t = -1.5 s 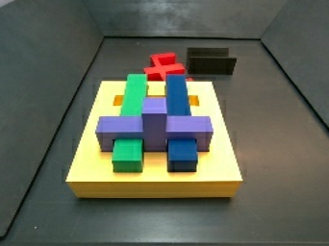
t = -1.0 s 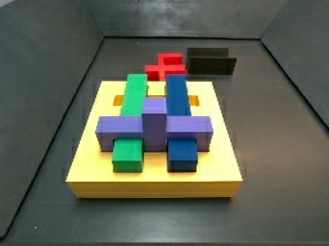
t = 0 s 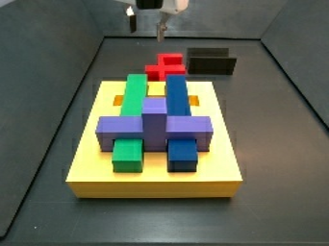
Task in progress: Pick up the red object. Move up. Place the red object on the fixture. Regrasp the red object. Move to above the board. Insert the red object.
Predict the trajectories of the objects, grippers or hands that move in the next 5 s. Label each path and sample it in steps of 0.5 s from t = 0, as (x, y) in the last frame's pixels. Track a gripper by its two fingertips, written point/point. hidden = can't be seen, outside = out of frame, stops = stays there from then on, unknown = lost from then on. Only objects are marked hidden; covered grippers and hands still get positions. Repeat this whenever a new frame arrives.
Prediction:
red three-pronged block: (168, 71) (168, 71) (168, 71) (168, 71) (168, 71) (168, 71) (168, 71) (166, 69) (168, 67) (170, 60) (172, 52)
robot gripper: (133, 32)/(160, 42) (136, 40)/(154, 53) (139, 48)/(149, 65) (144, 56)/(148, 75) (149, 63)/(149, 82) (152, 68)/(151, 84) (152, 71)/(152, 81) (151, 69)/(150, 79) (151, 66)/(151, 77) (153, 59)/(152, 69) (154, 52)/(154, 61)

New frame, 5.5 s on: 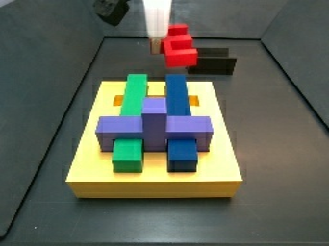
red three-pronged block: (174, 45) (185, 27) (197, 15) (203, 10) (208, 9) (211, 9) (214, 11) (211, 13) (208, 16) (211, 18) (214, 20)
robot gripper: (155, 45)/(155, 53) (161, 29)/(166, 36) (171, 22)/(180, 27) (178, 19)/(191, 23) (188, 19)/(204, 22) (197, 21)/(214, 22) (204, 23)/(222, 24) (203, 22)/(222, 21) (204, 21)/(222, 20) (210, 20)/(228, 20) (216, 20)/(234, 19)

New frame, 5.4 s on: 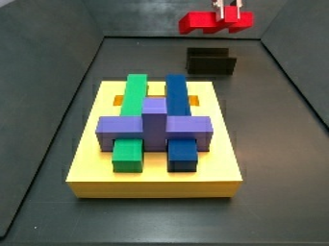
red three-pronged block: (216, 22) (213, 40) (213, 50) stops
robot gripper: (221, 19)/(239, 19) (215, 36)/(232, 36) (213, 47)/(229, 48) (206, 50)/(239, 52) (206, 50)/(239, 52) (206, 50)/(239, 51) (206, 50)/(239, 52) (206, 50)/(239, 52) (207, 48)/(240, 51) (213, 38)/(248, 40) (220, 30)/(256, 33)

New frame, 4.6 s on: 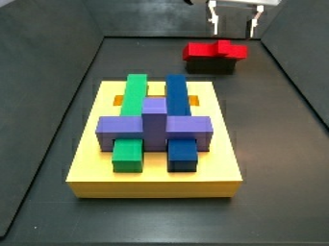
red three-pronged block: (215, 52) (215, 52) (215, 52) (215, 52) (215, 52) (215, 52) (215, 52) (215, 52) (217, 52) (218, 50) (220, 47)
robot gripper: (215, 35)/(250, 37) (221, 29)/(257, 32) (229, 24)/(265, 23) (230, 22)/(268, 17) (222, 21)/(260, 16) (216, 25)/(254, 20) (210, 37)/(247, 35) (207, 47)/(241, 46) (212, 48)/(236, 48) (217, 47)/(233, 47) (218, 43)/(234, 43)

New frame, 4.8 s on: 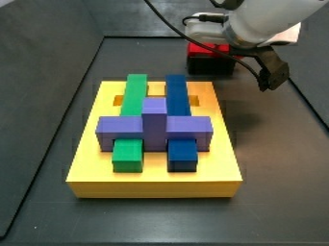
red three-pronged block: (218, 49) (222, 43) (223, 41) hidden hidden hidden (215, 1) (181, 2) (155, 14) (156, 35) (160, 55)
robot gripper: (217, 45)/(233, 45) (220, 40)/(236, 40) (222, 37)/(238, 37) outside outside outside outside outside outside outside (145, 49)/(173, 47)

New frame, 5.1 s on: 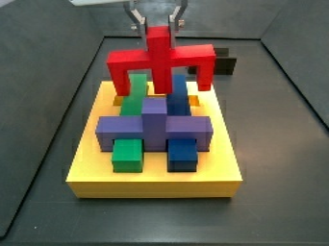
red three-pronged block: (161, 60) (163, 53) (154, 53) (153, 58) (157, 57) (155, 58) (156, 56) (156, 55) (155, 57) (158, 60) (160, 57)
robot gripper: (145, 49)/(173, 47) (148, 43)/(175, 41) (138, 43)/(166, 41) (137, 48)/(164, 46) (142, 48)/(169, 46) (140, 48)/(167, 46) (140, 47)/(168, 45) (141, 45)/(169, 43) (140, 47)/(167, 45) (143, 49)/(169, 48) (145, 46)/(172, 45)

